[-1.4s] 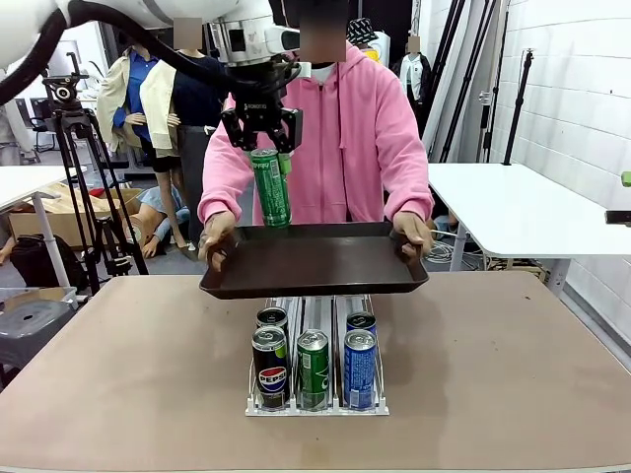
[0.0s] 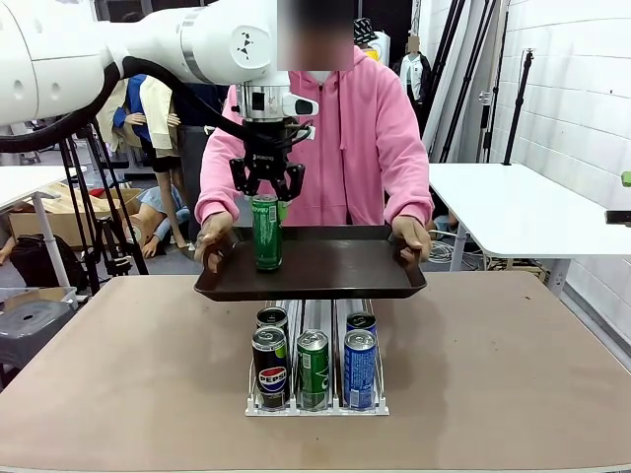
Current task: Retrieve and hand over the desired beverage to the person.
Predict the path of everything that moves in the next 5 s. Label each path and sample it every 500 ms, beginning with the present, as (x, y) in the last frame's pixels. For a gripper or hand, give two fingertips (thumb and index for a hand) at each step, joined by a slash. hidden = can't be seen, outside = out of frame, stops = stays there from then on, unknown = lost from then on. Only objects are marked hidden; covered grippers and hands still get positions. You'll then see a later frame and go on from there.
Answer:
green soda can: (267, 233) (266, 232) (265, 232) (265, 231) (265, 231) (265, 231) (266, 230) (267, 224) (276, 191) (285, 165) (289, 182)
dark brown tray: (311, 262) (312, 261) (313, 260) (314, 259) (314, 258) (314, 258) (314, 258) (316, 251) (319, 217) (322, 188) (320, 200)
hand on the left: (210, 240)/(197, 260) (212, 238)/(198, 259) (213, 235)/(200, 257) (214, 234)/(200, 256) (214, 234)/(200, 256) (214, 234)/(201, 256) (215, 233)/(202, 256) (216, 227)/(204, 250) (230, 197)/(219, 217) (247, 172)/(237, 187) (255, 186)/(248, 199)
hand on the right: (415, 244)/(427, 257) (416, 243)/(428, 256) (417, 242)/(429, 256) (417, 241)/(429, 255) (417, 241)/(429, 255) (417, 241)/(429, 254) (417, 241)/(429, 254) (416, 235)/(429, 249) (409, 204)/(423, 219) (396, 179)/(408, 192) (382, 195)/(391, 205)
robot's left gripper: (282, 219)/(257, 215) (278, 224)/(253, 219) (279, 219)/(249, 213) (279, 192)/(238, 185) (277, 174)/(235, 168) (277, 176)/(236, 171) (277, 176)/(235, 171) (246, 162)/(201, 162) (140, 135)/(104, 165) (94, 193)/(85, 229) (83, 208)/(94, 246)

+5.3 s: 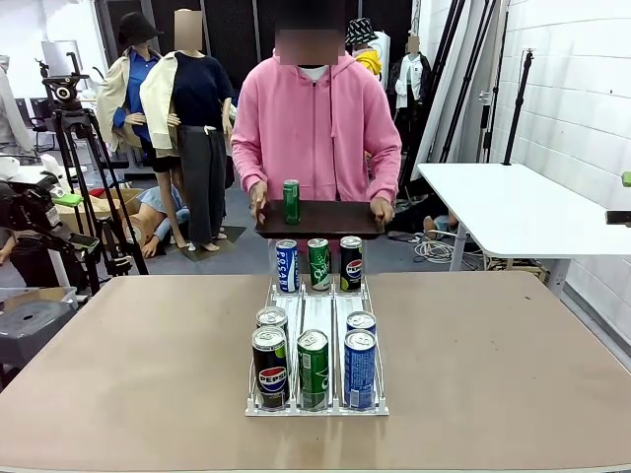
green soda can: (292, 202) (294, 208) (296, 214) (297, 218) stops
dark brown tray: (319, 219) (322, 225) (324, 232) stops
blue and white Pocari can: (288, 266) (288, 266) (288, 266) (286, 249) (280, 200) (276, 162) (276, 158) (277, 160) (281, 196) (286, 241) (288, 261)
hand on the left: (258, 205)/(252, 218) (272, 219)/(261, 237) (285, 234)/(270, 257) (287, 225)/(273, 254) (274, 178)/(268, 203) (265, 142)/(265, 159) (264, 140)/(265, 155) (264, 141)/(265, 157) (273, 173)/(269, 198) (285, 215)/(274, 244) (291, 236)/(277, 261)
hand on the right: (379, 216)/(387, 224) (380, 222)/(389, 230) (382, 228)/(391, 236) stops

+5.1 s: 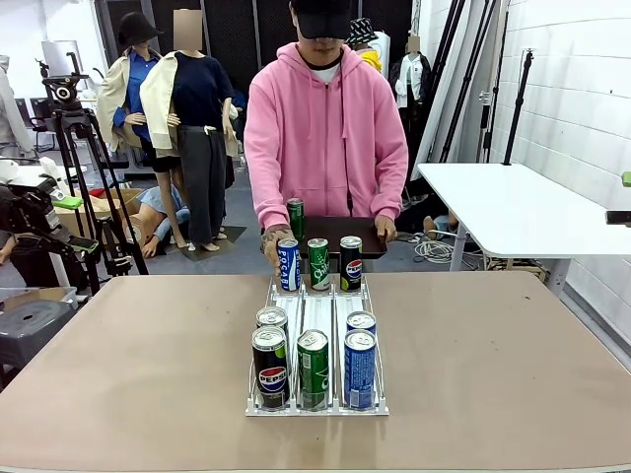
hand on the left: (292, 240)/(277, 264) (262, 235)/(240, 256) (258, 225)/(248, 239) (260, 222)/(249, 237) (263, 219)/(253, 234) stops
robot's right gripper: (607, 218)/(623, 181) (607, 218)/(623, 181) (607, 218)/(623, 181) (607, 218)/(623, 181) (602, 218)/(618, 181) (563, 226)/(565, 192) (516, 233)/(503, 203) (474, 257)/(447, 237) (436, 292)/(400, 288) (411, 308)/(369, 314) (398, 317)/(354, 330)

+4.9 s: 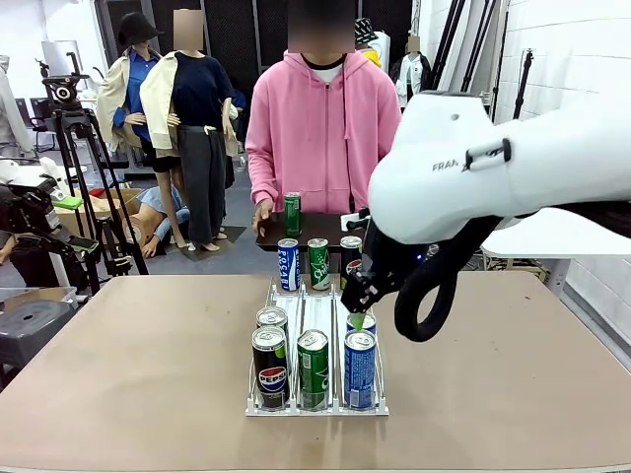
blue drink can: (359, 370) (359, 370) (359, 370) (359, 370) (360, 370) (361, 370) (362, 370) (362, 370) (365, 356) (373, 316) (383, 275)
blue drink can: (360, 349) (360, 349) (360, 349) (360, 349) (360, 349) (360, 349) (360, 349) (360, 349) (359, 352) (356, 366) (362, 370)
robot's right gripper: (401, 314)/(357, 325) (387, 331)/(342, 346) (381, 331)/(337, 347) (383, 337)/(339, 351) (382, 339)/(341, 352) (372, 349)/(346, 358) (373, 350)/(346, 358) (373, 350)/(346, 358) (376, 338)/(349, 347) (385, 291)/(355, 300) (398, 245)/(369, 254)

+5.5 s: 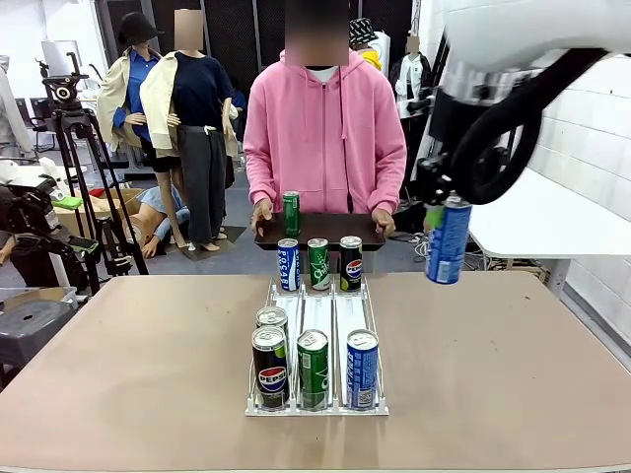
green soda can: (292, 215) (293, 213) (294, 213) (295, 213) (292, 200) (288, 187) (286, 193) (279, 215) (271, 223) (266, 226) (267, 228)
dark brown tray: (320, 232) (321, 231) (322, 231) (323, 231) (323, 219) (322, 208) (324, 218) (323, 243) (319, 255) (317, 259) (317, 260)
blue drink can: (448, 241) (522, 242) (531, 243) (531, 243) (531, 243) (531, 243) (531, 243) (531, 243) (528, 241) (480, 214) (418, 194)
hand on the left: (267, 218)/(253, 233) (269, 218)/(254, 232) (271, 217)/(256, 231) (272, 217)/(257, 231) (267, 202)/(251, 219) (261, 187)/(244, 208) (256, 192)/(236, 215) (244, 215)/(219, 240) (232, 224)/(205, 251) (225, 229)/(198, 256) (224, 229)/(197, 256)
hand on the right: (380, 230)/(388, 236) (380, 230)/(389, 236) (381, 230)/(390, 236) (383, 230)/(391, 236) (385, 214)/(395, 223) (387, 198)/(399, 210) (396, 203)/(411, 220) (413, 227)/(428, 242) (425, 237)/(438, 250) (426, 240)/(438, 254) (425, 243)/(437, 256)
bystander's hand: outside outside outside outside outside (10, 324)/(28, 322) (12, 336)/(28, 333) (14, 331)/(27, 336) outside outside outside
robot's right gripper: (467, 215)/(439, 223) (532, 219)/(507, 226) (544, 220)/(521, 227) (544, 221)/(520, 228) (544, 221)/(520, 228) (544, 221)/(520, 228) (544, 221)/(520, 228) (544, 221)/(520, 228) (543, 220)/(519, 227) (492, 184)/(470, 190) (424, 170)/(405, 177)

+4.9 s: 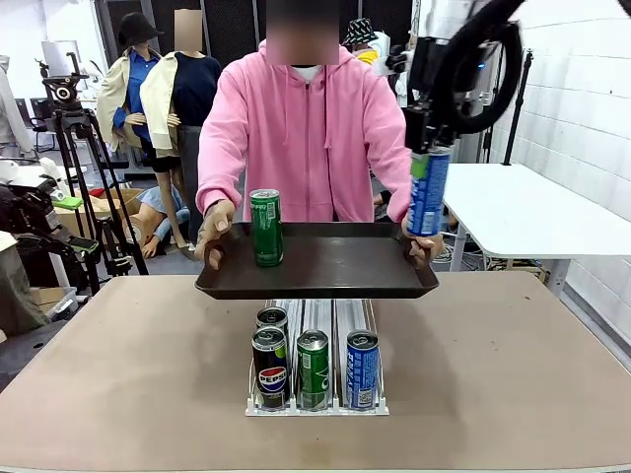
blue drink can: (429, 191) (375, 204) (357, 216) (356, 226) (356, 227) (358, 236) (359, 235) (360, 233) (357, 231) stops
robot's right gripper: (439, 169)/(419, 175) (379, 184)/(363, 192) (362, 195)/(347, 204) (361, 205)/(347, 213) (361, 206)/(347, 214) (363, 205)/(346, 214) (369, 186)/(346, 198) (382, 166)/(358, 179) stops

